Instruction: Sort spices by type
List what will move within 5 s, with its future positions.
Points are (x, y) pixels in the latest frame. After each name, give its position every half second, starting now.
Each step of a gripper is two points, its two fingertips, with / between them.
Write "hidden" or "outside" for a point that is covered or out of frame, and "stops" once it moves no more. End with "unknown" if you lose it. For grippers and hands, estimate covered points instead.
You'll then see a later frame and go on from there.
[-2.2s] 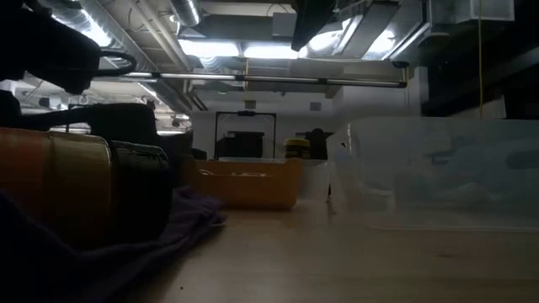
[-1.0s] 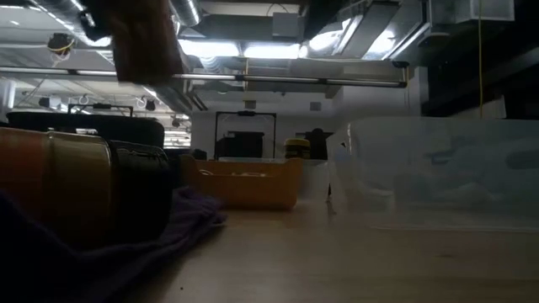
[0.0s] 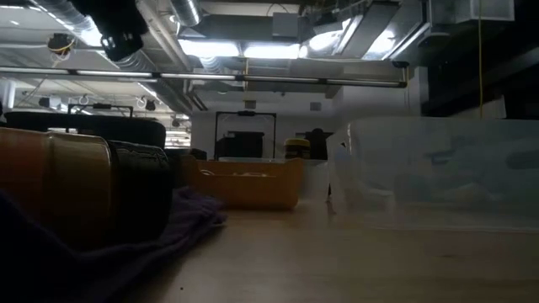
large dark container: (87, 158) (87, 158) (87, 158) (89, 158) (94, 158) (98, 158) (99, 158) (99, 158) (99, 158) (101, 158) (107, 159)
robot's left gripper: (143, 30)/(143, 29) (58, 11)/(57, 10) outside outside outside outside outside outside outside outside outside

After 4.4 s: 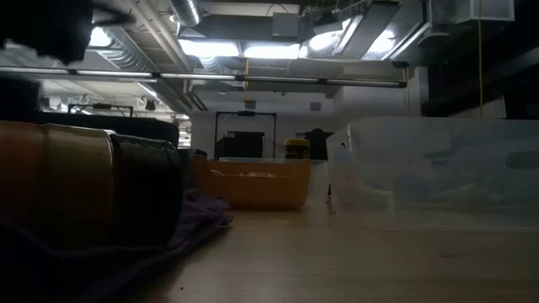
large brown paper bag: hidden hidden hidden (50, 69) (59, 72) (66, 74) (67, 75) (66, 102) (63, 141) stops
large dark container: (99, 158) (106, 159) (112, 160) stops
robot's left gripper: outside outside outside outside outside outside (84, 1)/outside (80, 0)/outside outside (91, 24)/outside (118, 35)/(119, 17)
robot's right gripper: outside outside outside outside outside outside outside outside outside (121, 14)/(133, 33) (166, 85)/(177, 92)

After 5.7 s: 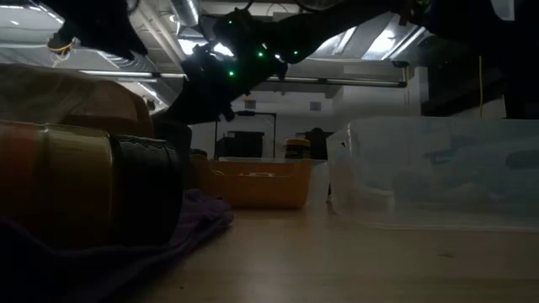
robot's left gripper: (135, 57)/(147, 53) (135, 99)/(144, 100) (136, 123)/(141, 124) (139, 135)/(140, 136) (137, 137)/(137, 137) (137, 137)/(137, 137) (123, 149)/(123, 149) (123, 152)/(123, 152) (122, 143)/(122, 144) (139, 113)/(139, 113) (130, 65)/(130, 64)
robot's right gripper: (167, 115)/(178, 122) (166, 113)/(178, 121) (166, 114)/(178, 121) (165, 116)/(176, 122) (163, 118)/(177, 124) (163, 117)/(177, 125) (166, 109)/(179, 116) (184, 91)/(196, 98) (211, 86)/(221, 92) (231, 95)/(238, 100) (243, 54)/(243, 67)

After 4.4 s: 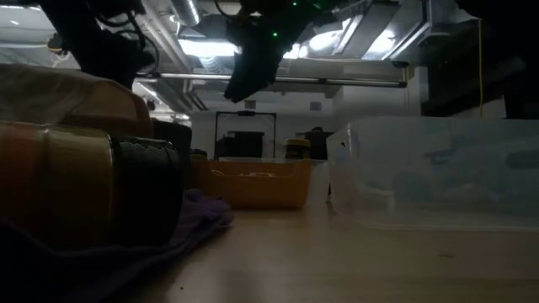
spice jar with yellow lid: hidden hidden hidden hidden hidden hidden hidden hidden (522, 22) (523, 30) (495, 36)
robot's left gripper: (136, 117)/(136, 117) (138, 72)/(137, 71) (128, 16)/(127, 15) outside outside outside outside outside outside outside outside
robot's right gripper: (227, 97)/(235, 102) (241, 60)/(243, 71) outside/(241, 6) outside outside/(458, 26) outside outside outside outside outside outside

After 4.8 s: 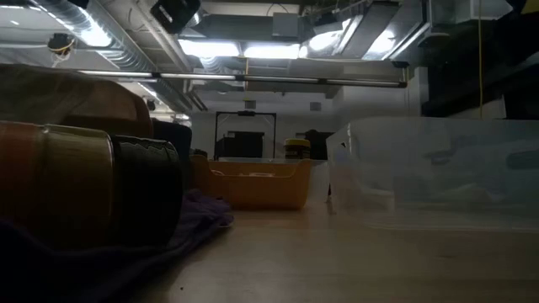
spice jar with yellow lid: (524, 35) (462, 37) (400, 38) (335, 68) (307, 114) (308, 144) (310, 156) (311, 163) (312, 168) stops
robot's left gripper: outside outside outside outside (181, 2)/(180, 2) (180, 5)/(180, 4) (179, 7)/(179, 7) (176, 14)/(176, 13) (176, 13)/(176, 13) outside outside
robot's right gripper: outside outside outside/(483, 8) (309, 54)/(324, 69) (300, 103)/(311, 111) (302, 132)/(310, 133) (304, 148)/(312, 147) (305, 148)/(313, 147) (307, 122)/(314, 123) (302, 91)/(310, 96) (310, 68)/(310, 78)

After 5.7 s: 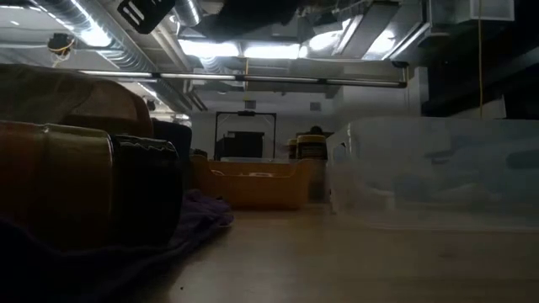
orange spice jar with black lid: (62, 186) (62, 186) (62, 186) (111, 140) (160, 94) (229, 62) (284, 102) (276, 108) (233, 97) (200, 84) (193, 82)
large dark container: (116, 161) (116, 161) (116, 161) (116, 161) (116, 161) (116, 161) (116, 161) (116, 161) (116, 161) (97, 162) (97, 162)
robot's left gripper: outside outside outside outside outside outside (202, 42)/(180, 9) (226, 92)/(212, 68) (231, 91)/(217, 66) (230, 92)/(215, 66) (226, 109)/(207, 84)
robot's right gripper: outside/(210, 45) (121, 127)/(143, 141) (114, 238)/(137, 210) (93, 240)/(120, 216) (181, 159)/(179, 160) (301, 48)/(282, 66) (336, 77)/(321, 88) (322, 85)/(311, 93) (278, 82)/(276, 89) (246, 73)/(249, 81) (241, 71)/(243, 79)

